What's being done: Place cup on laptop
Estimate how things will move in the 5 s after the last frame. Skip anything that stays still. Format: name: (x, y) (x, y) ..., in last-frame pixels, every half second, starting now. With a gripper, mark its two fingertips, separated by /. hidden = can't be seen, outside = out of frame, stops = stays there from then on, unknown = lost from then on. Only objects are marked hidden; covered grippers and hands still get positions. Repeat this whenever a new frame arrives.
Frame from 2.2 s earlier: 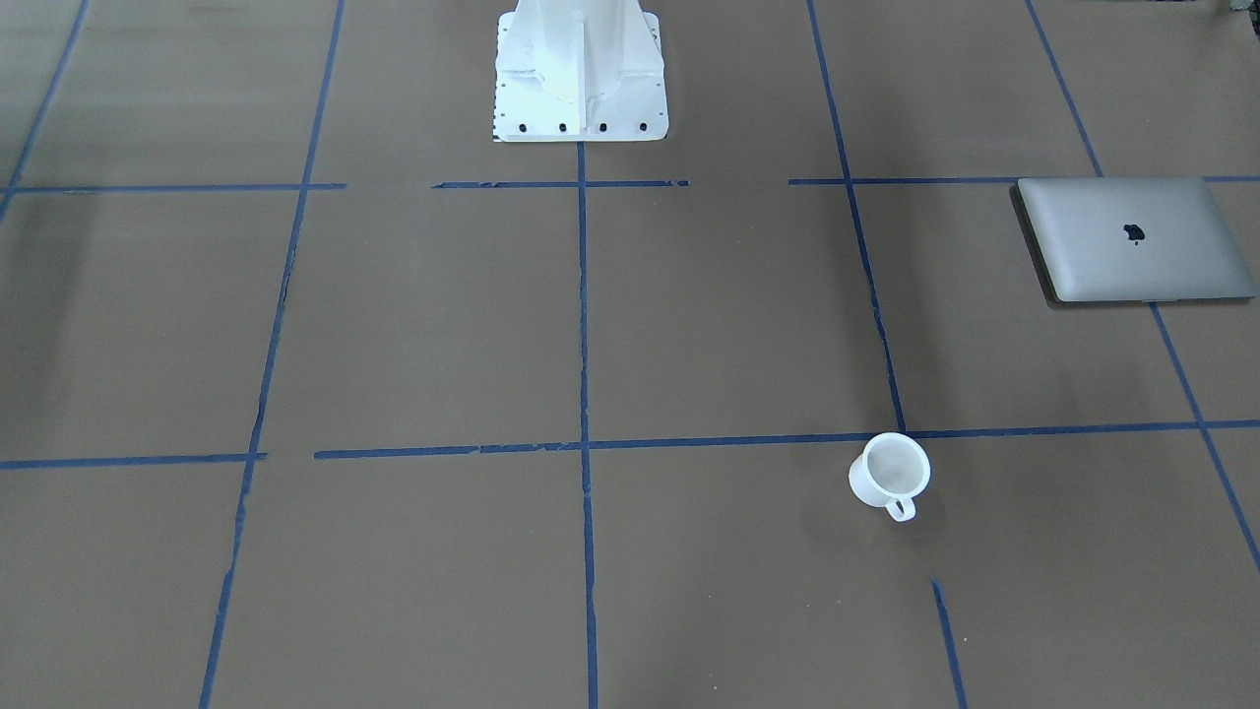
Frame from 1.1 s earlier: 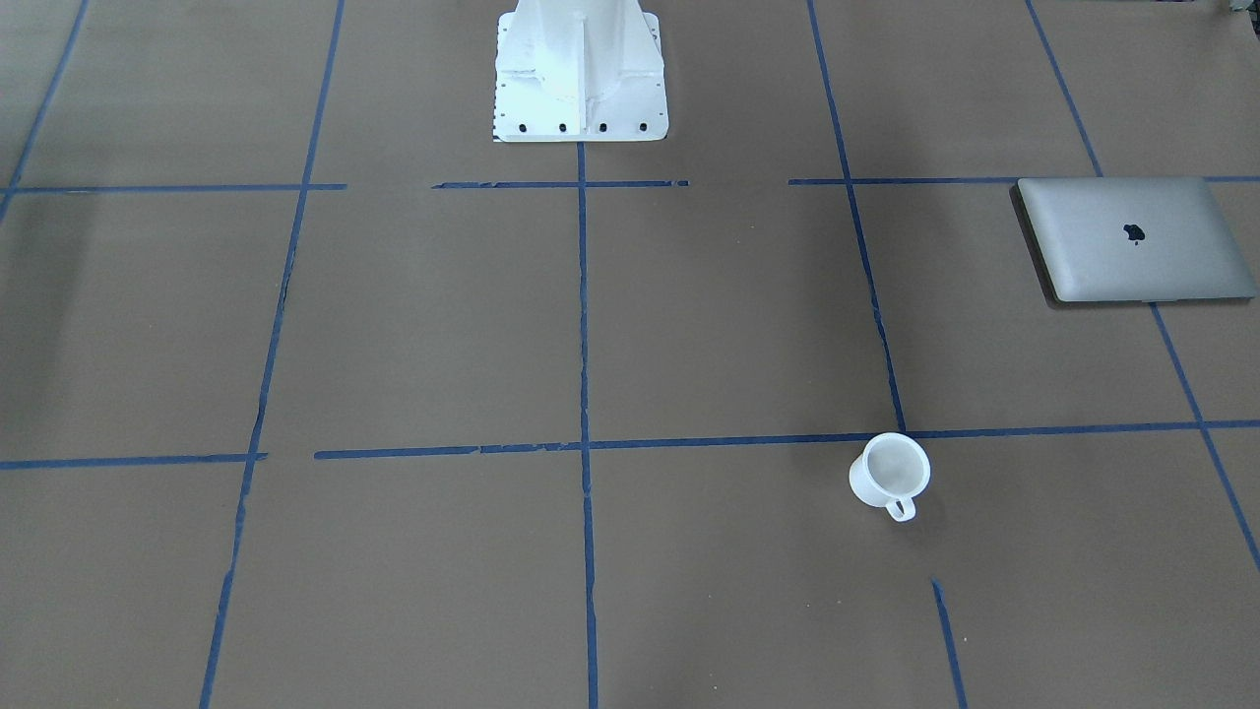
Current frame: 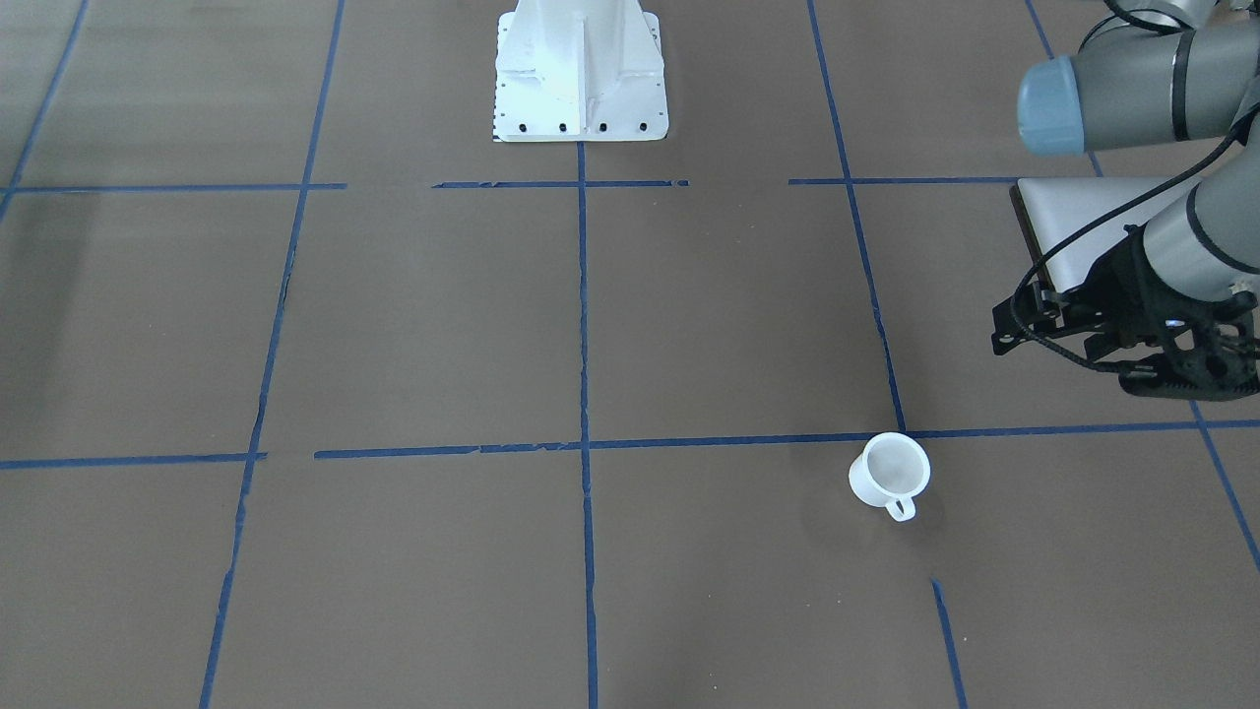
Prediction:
white cup: (890, 475) (890, 475) (890, 475) (890, 475) (890, 475) (888, 472) (882, 465) (929, 410) (981, 351) (1044, 299) (1112, 252)
robot's left gripper: (1087, 352)/(1002, 345) (1046, 457)/(962, 458) (989, 503)/(913, 511) (947, 507)/(874, 514) (939, 508)/(870, 514) (918, 504)/(860, 510) (892, 508)/(877, 510) (918, 509)/(905, 511) (990, 421)/(977, 421) (1069, 299)/(1057, 300) (1150, 238)/(1139, 238)

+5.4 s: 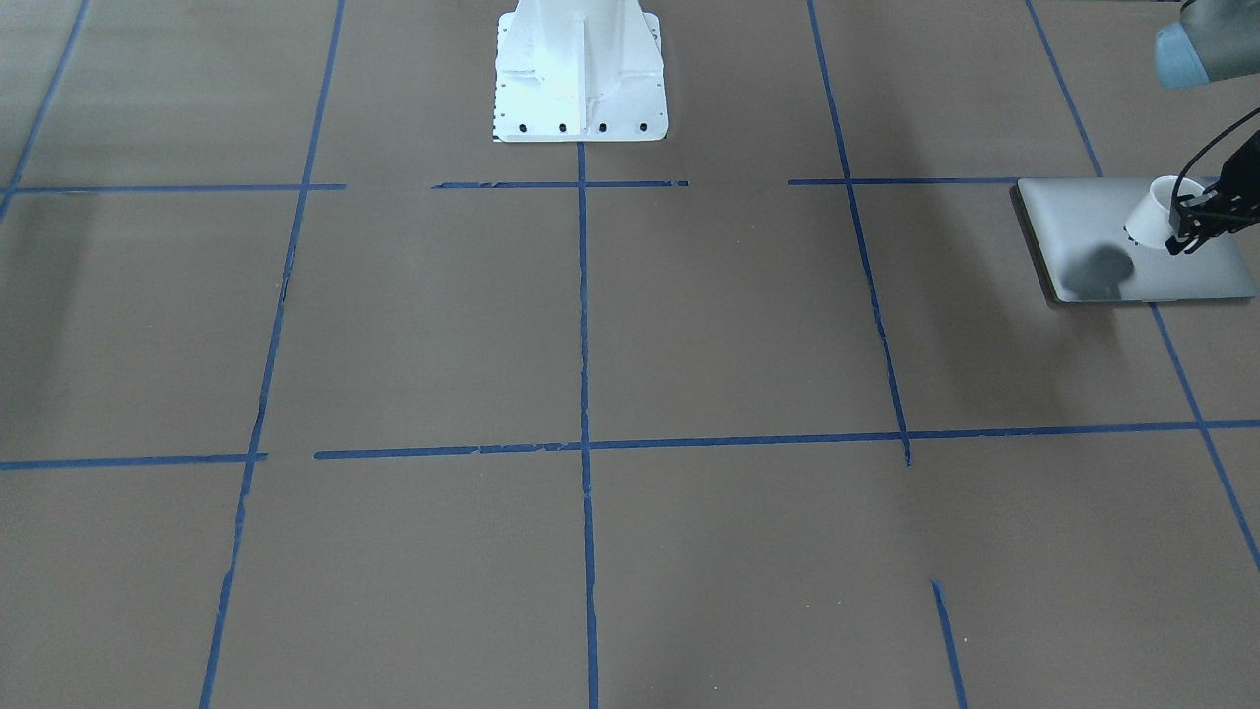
robot's left gripper: (1182, 251)/(1171, 252) (1186, 257)/(1176, 258) (1185, 257)/(1174, 258) (1205, 252)/(1155, 254) (1233, 248)/(1170, 246) outside outside outside outside stops

